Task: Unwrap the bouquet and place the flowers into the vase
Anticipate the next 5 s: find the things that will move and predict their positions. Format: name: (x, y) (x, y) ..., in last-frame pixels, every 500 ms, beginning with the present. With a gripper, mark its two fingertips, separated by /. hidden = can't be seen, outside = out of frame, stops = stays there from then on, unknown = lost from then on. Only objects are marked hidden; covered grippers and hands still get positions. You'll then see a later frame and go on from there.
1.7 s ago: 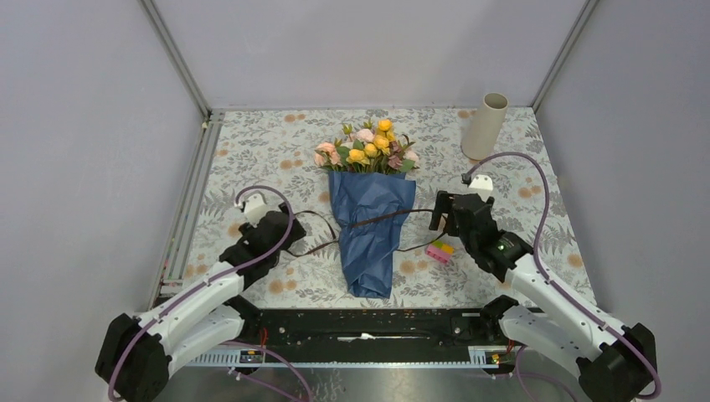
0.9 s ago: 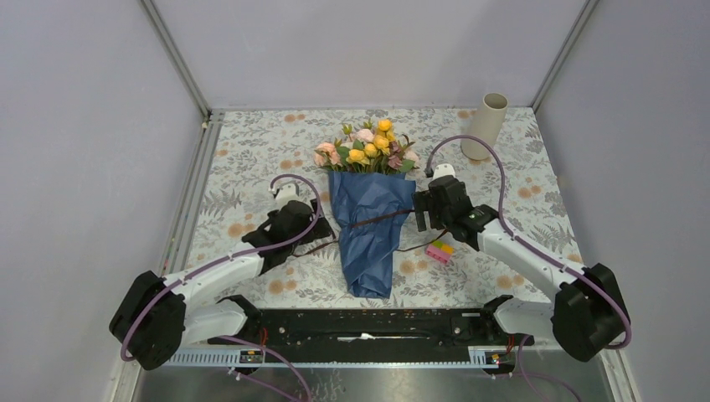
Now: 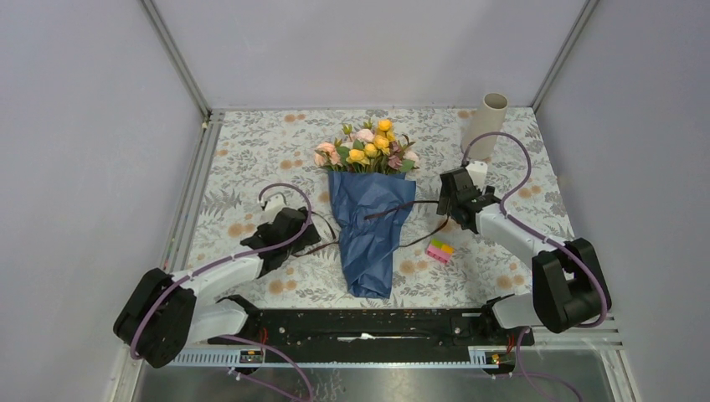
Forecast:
dark brown ribbon: (374, 227) (374, 227) (374, 227) (374, 227) (374, 225) (379, 222) (389, 220) (399, 222) stops
robot's left gripper: (287, 243)/(314, 231) (281, 244)/(307, 231) (281, 240)/(307, 227) (283, 239)/(309, 226) (281, 239)/(307, 227) (283, 240)/(310, 229) (282, 240)/(309, 229) (285, 240)/(310, 231) (306, 226)/(327, 220) (318, 232)/(333, 226) (323, 234)/(333, 230)
robot's right gripper: (450, 207)/(477, 213) (450, 209)/(477, 218) (426, 210)/(443, 224) (428, 195)/(435, 215) (423, 192)/(428, 207) (438, 182)/(439, 190) (488, 186)/(489, 198) (494, 188)/(502, 211) (488, 196)/(505, 216) (483, 204)/(503, 221) (485, 209)/(506, 226)

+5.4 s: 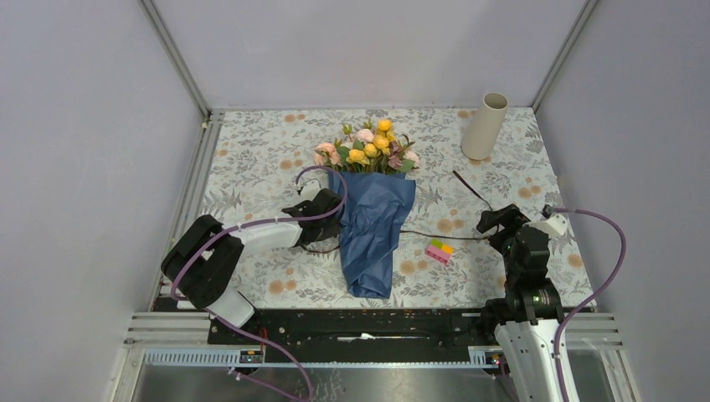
robot's left gripper: (329, 231)/(335, 228) (325, 226)/(325, 226) (263, 208)/(263, 208) (293, 225)/(312, 216) (361, 223)/(389, 234) (378, 232)/(404, 248) (371, 234)/(381, 238) (329, 228)/(335, 228) (289, 247)/(306, 241) (275, 243)/(303, 230) (300, 212)/(332, 213)
robot's right gripper: (485, 212)/(506, 229) (486, 213)/(508, 230) (476, 215)/(498, 230) (442, 224)/(462, 235) (442, 222)/(462, 233) (453, 225)/(476, 237) (450, 230)/(472, 241) (446, 230)/(467, 240) (414, 231)/(436, 233) (394, 233)/(413, 231) (379, 232)/(396, 231)

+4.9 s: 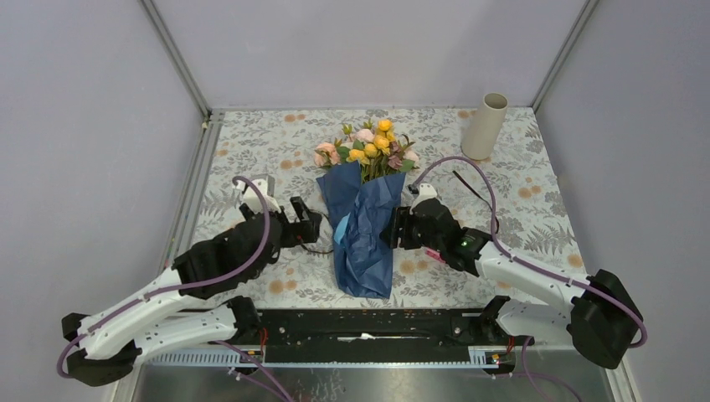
blue wrapping paper: (362, 229) (362, 229) (362, 229) (349, 230) (335, 231) (334, 231) (335, 231) (336, 226) stops
robot's left gripper: (287, 218)/(320, 215) (367, 235)/(396, 249) (372, 238)/(403, 249) (324, 242)/(356, 243) (296, 258)/(326, 251) (294, 269)/(320, 257) (296, 254)/(323, 241) (293, 240)/(320, 225) (286, 234)/(313, 219) (283, 240)/(310, 224) (282, 241)/(309, 227)
robot's right gripper: (381, 235)/(398, 233) (400, 219)/(419, 221) (432, 221)/(451, 227) (427, 229)/(444, 233) (409, 233)/(426, 234) (384, 235)/(402, 234) (355, 237)/(375, 232) (333, 237)/(355, 230) (321, 238)/(341, 232) (333, 235)/(333, 235) (381, 233)/(381, 233)

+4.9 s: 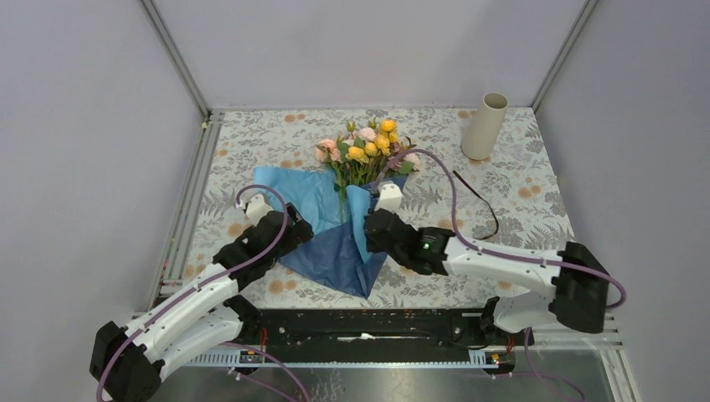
blue wrapping paper: (334, 224) (347, 227) (348, 227) (351, 228) (356, 230) (358, 227) (357, 219) (357, 215) (363, 215) stops
bunch of yellow and pink flowers: (364, 178) (366, 178) (367, 176) (367, 175) (367, 175) (367, 173) (367, 167) (367, 162) stops
robot's left gripper: (282, 241)/(309, 225) (289, 226)/(320, 218) (310, 216)/(340, 214) (307, 235)/(336, 228) (302, 244)/(330, 235) (305, 240)/(332, 229) (308, 228)/(333, 215) (308, 219)/(333, 206) (299, 214)/(326, 203) (291, 211)/(320, 200) (301, 215)/(329, 207)
robot's right gripper: (367, 231)/(367, 231) (403, 226)/(403, 226) (421, 217)/(421, 217) (444, 235)/(444, 235) (452, 243)/(455, 244) (451, 236)/(451, 236) (449, 227)/(449, 227) (443, 212)/(444, 212) (441, 205)/(472, 213) (436, 208)/(464, 212) (403, 222)/(421, 223)

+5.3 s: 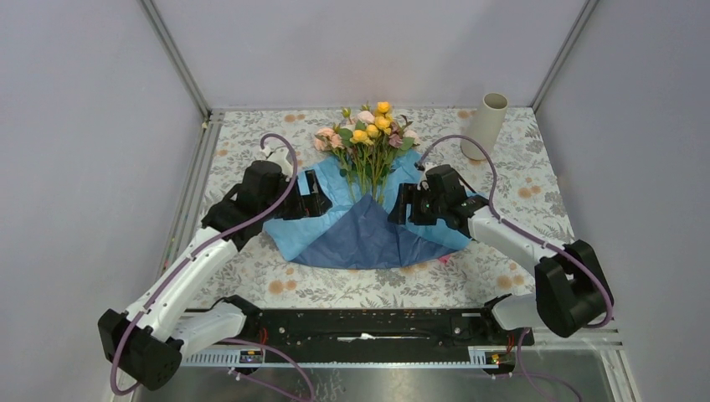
blue wrapping paper: (369, 215) (369, 215) (370, 215) (371, 215) (371, 215) (371, 214) (371, 215) (371, 216) (371, 224) (371, 235) (371, 239)
robot's left gripper: (301, 206)/(331, 203) (307, 218)/(335, 213) (319, 212)/(345, 203) (321, 210)/(345, 200) (322, 201)/(347, 192) (335, 207)/(360, 199) (346, 228)/(371, 225) (349, 254)/(374, 252) (352, 270)/(377, 271) (348, 284)/(373, 286) (339, 289)/(363, 289)
robot's right gripper: (389, 218)/(408, 218) (387, 222)/(405, 221) (381, 226)/(397, 225) (382, 236)/(395, 233) (383, 245)/(394, 239) (385, 260)/(396, 252) (393, 264)/(407, 254) (398, 247)/(411, 242) (389, 271)/(403, 269) (399, 287)/(413, 286) (405, 285)/(420, 286)

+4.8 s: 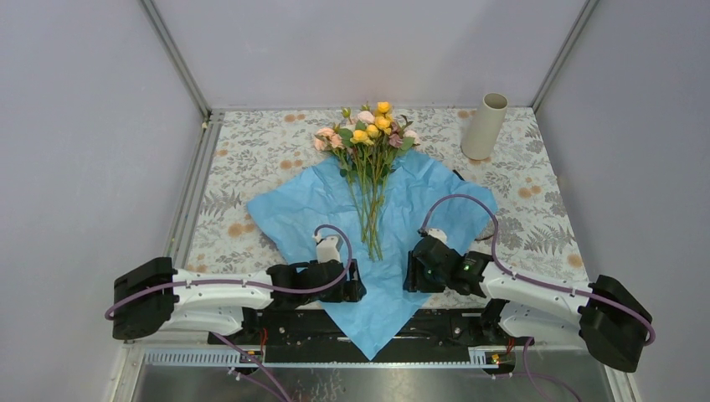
robot's left gripper: (339, 289)/(364, 290) (331, 280)/(359, 278) (312, 233)/(340, 225) (292, 230)/(316, 217) (284, 235)/(305, 218) (279, 231)/(302, 213) (277, 214)/(301, 198) (290, 210)/(313, 198) (330, 203)/(345, 194) (343, 200)/(353, 194) (349, 201)/(357, 196)
robot's right gripper: (405, 286)/(419, 287) (405, 276)/(429, 276) (404, 231)/(430, 231) (413, 224)/(437, 225) (432, 227)/(456, 233) (445, 221)/(470, 231) (440, 215)/(462, 224) (418, 218)/(434, 224) (422, 222)/(437, 227) stops

